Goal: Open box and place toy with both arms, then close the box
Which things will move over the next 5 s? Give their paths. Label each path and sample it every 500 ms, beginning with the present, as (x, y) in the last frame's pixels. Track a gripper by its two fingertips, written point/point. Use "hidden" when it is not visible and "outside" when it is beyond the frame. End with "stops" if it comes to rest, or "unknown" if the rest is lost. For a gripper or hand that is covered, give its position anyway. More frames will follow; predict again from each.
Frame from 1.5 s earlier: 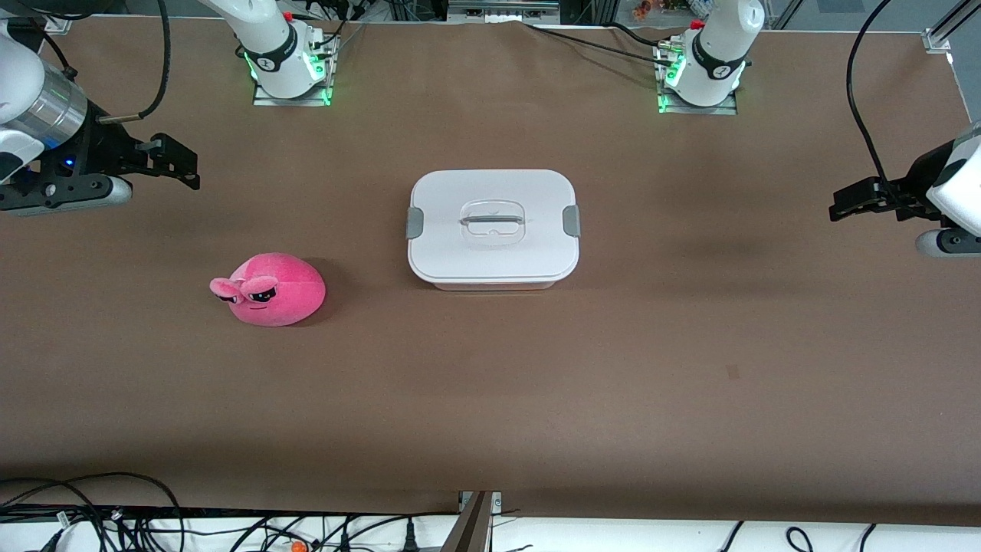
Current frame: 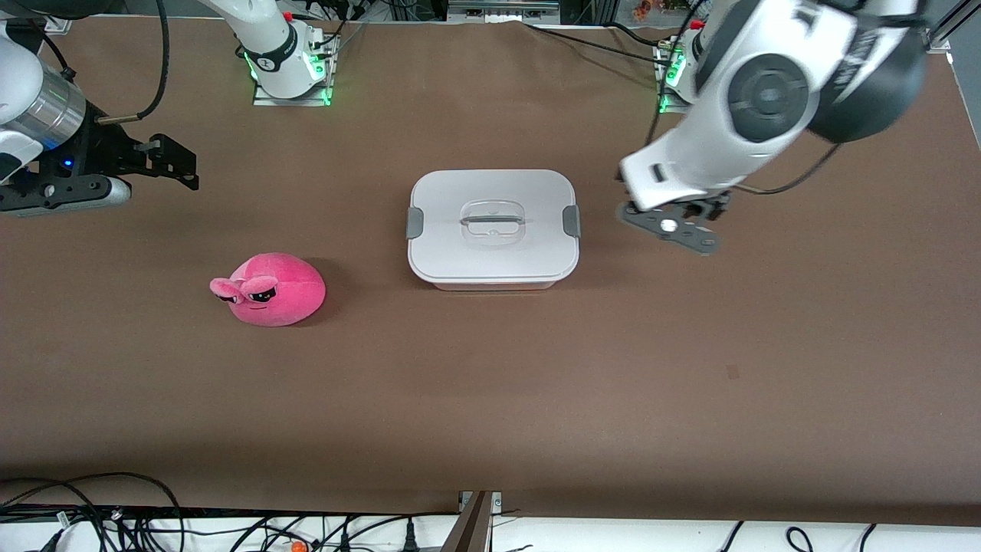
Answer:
white box lid with grey latches: (492, 225) (492, 225) (492, 225) (492, 225) (492, 225) (492, 225) (492, 225) (494, 224) (531, 245) (597, 283) (680, 321)
robot's left gripper: (629, 187)/(682, 209) (524, 178)/(566, 208) (474, 179)/(497, 218) (483, 189)/(496, 230) (483, 195)/(493, 235) (485, 200)/(493, 231) (489, 213)/(490, 216) (489, 212)/(490, 215) (506, 213)/(507, 216) (602, 282)/(604, 286) (691, 316)/(694, 319)
robot's right gripper: (132, 192)/(194, 184) (132, 192)/(194, 185) (133, 192)/(195, 185) (133, 193)/(195, 185) (134, 193)/(195, 185) (135, 194)/(197, 186) (139, 195)/(199, 188) (164, 215)/(220, 208) (204, 243)/(253, 237) (220, 264)/(266, 258) (227, 280)/(272, 274)

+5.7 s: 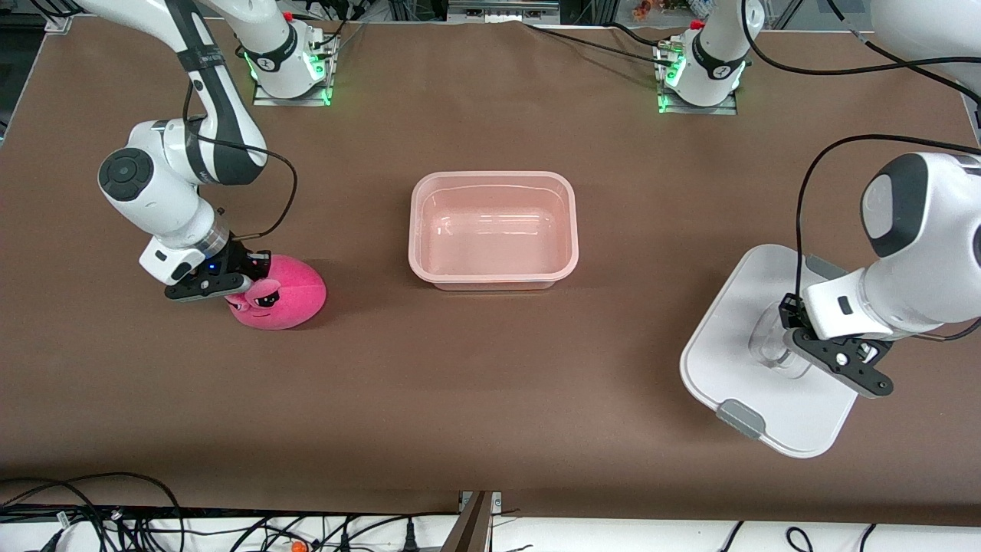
white box lid with grey latches: (777, 350) (790, 343) (782, 331) (776, 326) (773, 322) (773, 322) (773, 321) (773, 321) (745, 313) (713, 305) (632, 286)
pink plush toy: (276, 291) (277, 281) (310, 248) (395, 207) (439, 211) (454, 220) (465, 228) (477, 237) (487, 239) (498, 240) (504, 241)
robot's left gripper: (791, 336)/(794, 339) (804, 327)/(808, 330) (796, 316)/(800, 319) (792, 311)/(796, 314) (791, 309)/(794, 312) (790, 308)/(794, 310) (790, 307)/(793, 310) (790, 307)/(793, 310) (790, 307)/(793, 309) (763, 302)/(767, 305) (635, 273)/(637, 276)
robot's right gripper: (247, 284)/(260, 281) (248, 278)/(251, 278) (288, 244)/(292, 242) (391, 188)/(394, 185) (443, 192)/(445, 189) (462, 204)/(463, 201) (468, 216)/(469, 214) (482, 241)/(492, 223) (502, 231)/(529, 202) (403, 255)/(453, 230) (247, 214)/(309, 201)

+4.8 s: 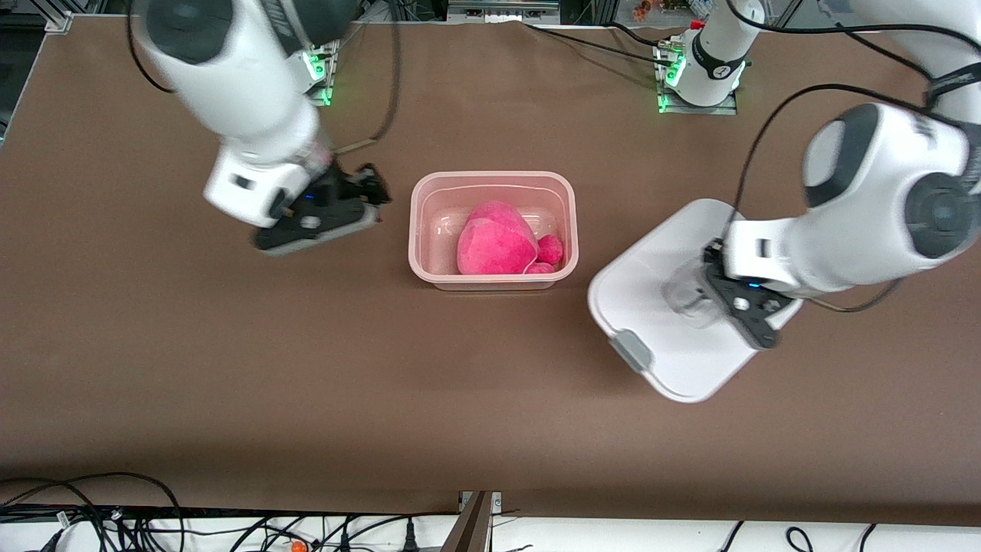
white box lid with grey latches: (694, 301) (573, 258) (509, 220) (492, 214) (491, 221) stops
robot's left gripper: (702, 287)/(705, 291) (567, 246)/(568, 250) (500, 204)/(500, 207) (487, 204)/(487, 207) (487, 213)/(487, 216) stops
robot's right gripper: (319, 236)/(378, 218) (182, 188)/(243, 180) (178, 189)/(236, 185) (173, 192)/(230, 188) (166, 193)/(223, 189) (158, 193)/(217, 190) stops

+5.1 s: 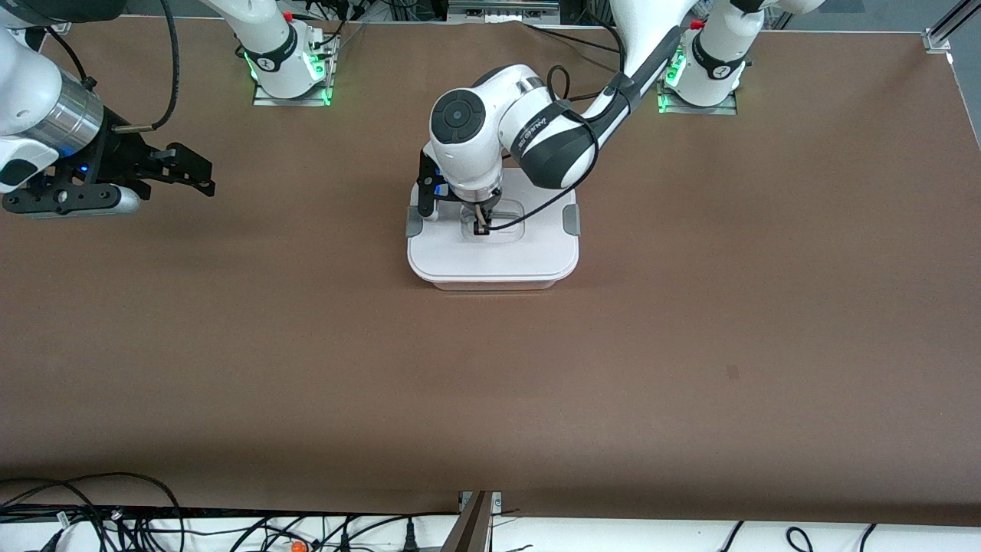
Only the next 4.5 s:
robot's left gripper: (488, 214)/(488, 217) (489, 215)/(489, 218) (489, 207)/(490, 232) (502, 227)/(510, 273) (597, 296)/(625, 342) (745, 344)/(802, 381) (827, 284)/(893, 300) (842, 212)/(908, 217) (831, 186)/(891, 186) (828, 199)/(888, 197)
robot's right gripper: (151, 194)/(210, 191) (151, 194)/(210, 191) (151, 194)/(210, 191) (150, 194)/(210, 191) (150, 194)/(210, 191) (150, 194)/(209, 190) (148, 193)/(208, 190) (143, 189)/(203, 186) (135, 192)/(197, 188) (123, 191)/(187, 188)

